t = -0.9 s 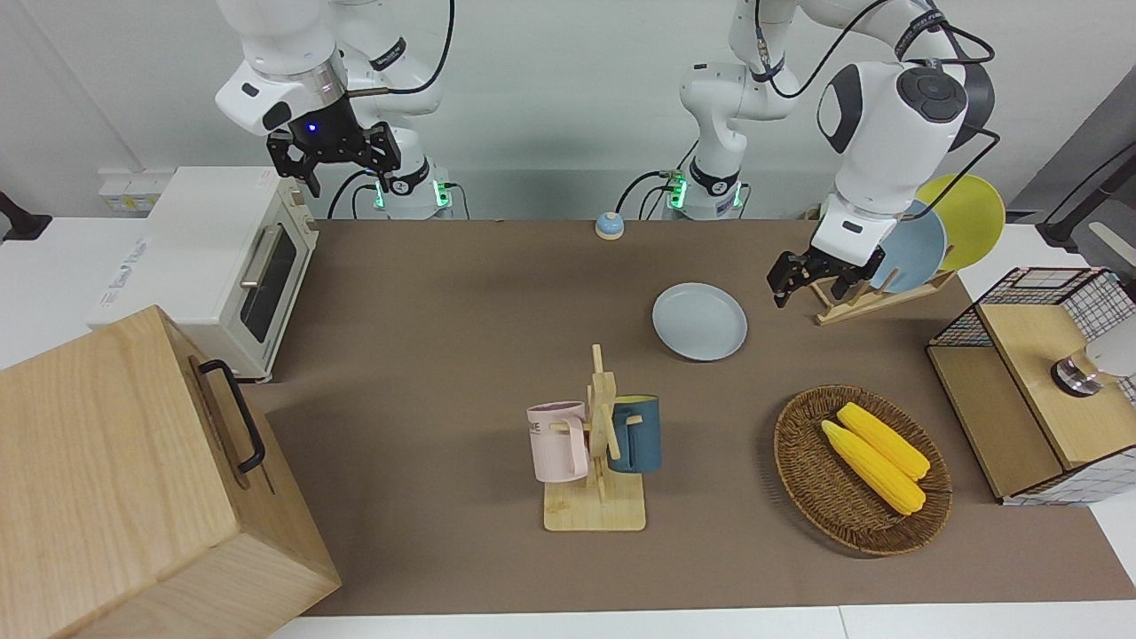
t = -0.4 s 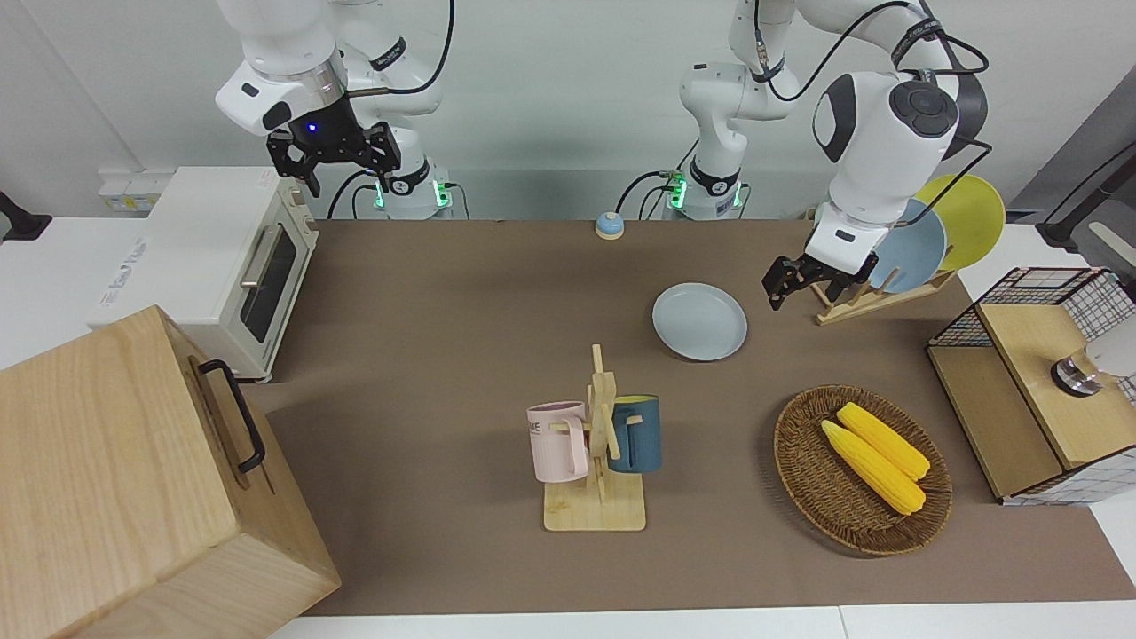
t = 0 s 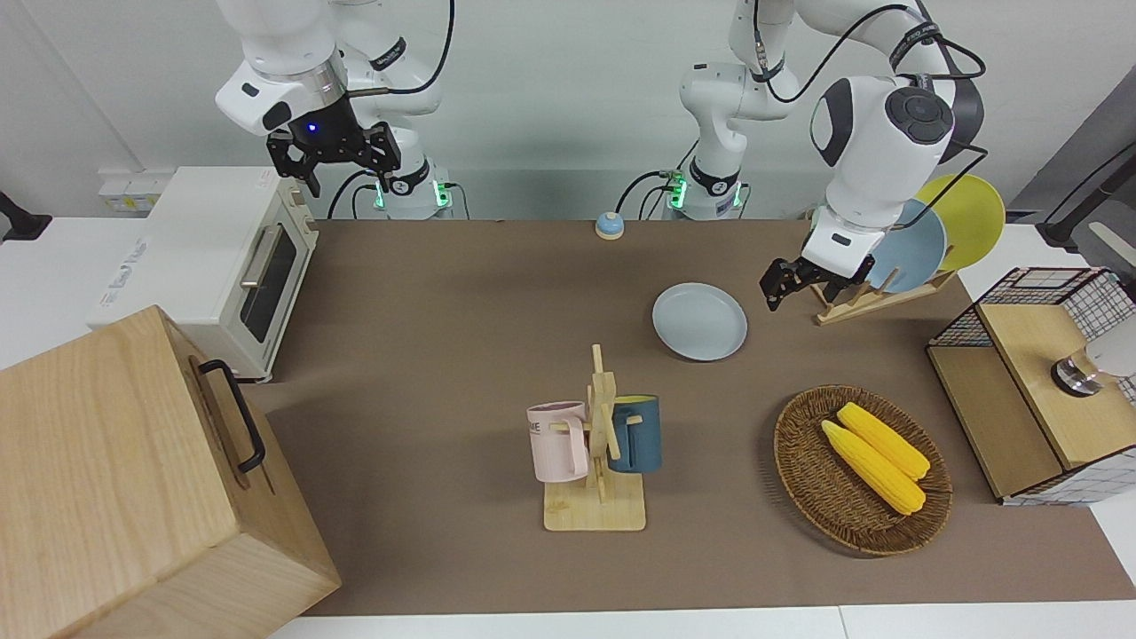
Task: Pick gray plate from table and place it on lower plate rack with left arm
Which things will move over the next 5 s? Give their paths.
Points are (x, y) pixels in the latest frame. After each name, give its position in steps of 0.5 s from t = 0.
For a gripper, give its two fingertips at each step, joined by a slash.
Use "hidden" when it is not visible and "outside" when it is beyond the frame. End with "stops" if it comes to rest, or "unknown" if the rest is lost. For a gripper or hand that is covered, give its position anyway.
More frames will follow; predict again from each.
gray plate: (699, 321) (699, 321) (699, 321) (699, 321) (699, 321) (706, 325) (715, 330) (734, 325) (758, 313) (789, 298) (845, 270)
robot's left gripper: (774, 305)/(825, 297) (757, 318)/(804, 309) (735, 313)/(777, 305) (725, 308)/(765, 300) (727, 312)/(753, 307) (736, 313)/(742, 312) (747, 314)/(750, 314) (772, 314)/(773, 313) (800, 296)/(802, 295) (840, 259)/(842, 259) (882, 232)/(884, 231)

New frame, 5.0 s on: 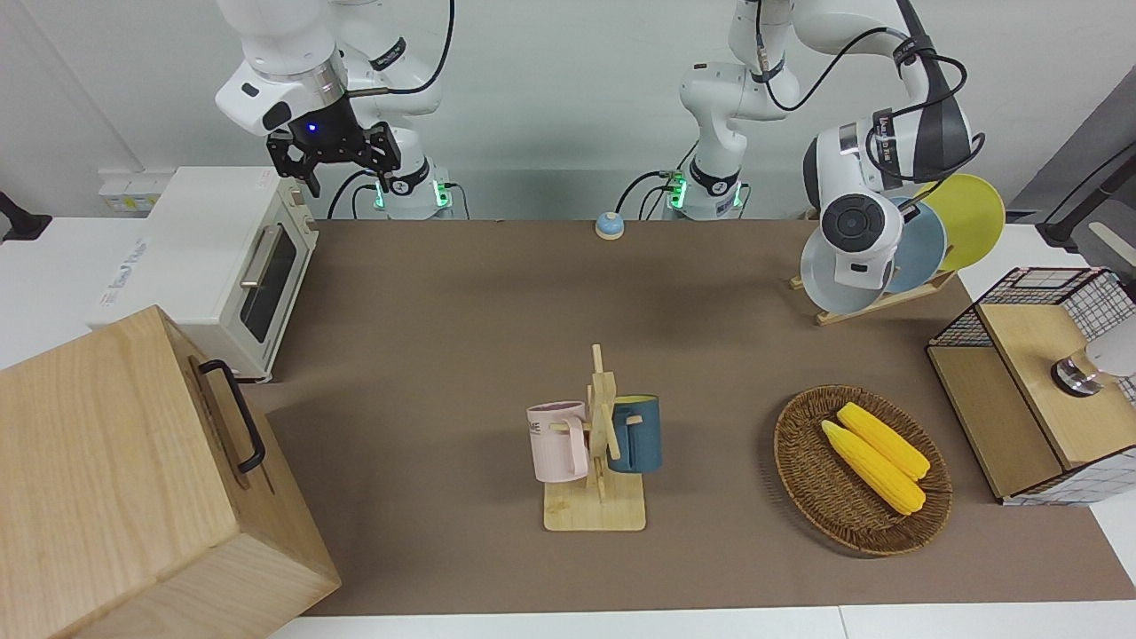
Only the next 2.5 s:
robot's left gripper: (882, 232)/(884, 231) (895, 221)/(897, 220) (884, 232)/(885, 231) (832, 263)/(869, 238) (768, 320)/(809, 295) (764, 322)/(811, 307)

